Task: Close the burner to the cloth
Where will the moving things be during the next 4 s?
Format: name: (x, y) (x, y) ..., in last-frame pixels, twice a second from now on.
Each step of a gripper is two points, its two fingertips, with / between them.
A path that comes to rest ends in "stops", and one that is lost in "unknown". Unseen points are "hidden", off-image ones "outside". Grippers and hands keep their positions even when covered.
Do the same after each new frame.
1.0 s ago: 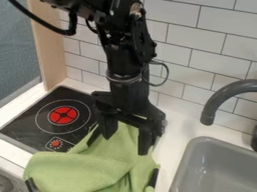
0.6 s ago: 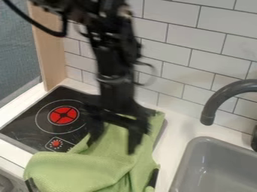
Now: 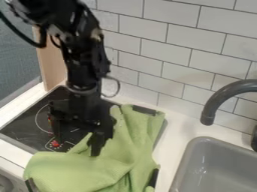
green cloth: (108, 160) (108, 160) (108, 160) (108, 160) (103, 157) (95, 153) (88, 148) (84, 147) (82, 146)
black robot gripper: (59, 143)/(94, 156) (69, 134)/(99, 154) (83, 142)/(104, 152) (85, 143)/(92, 147) (72, 133)/(76, 135) (55, 123)/(60, 125) (38, 113)/(43, 116) (27, 110)/(37, 112) (20, 110)/(40, 112)

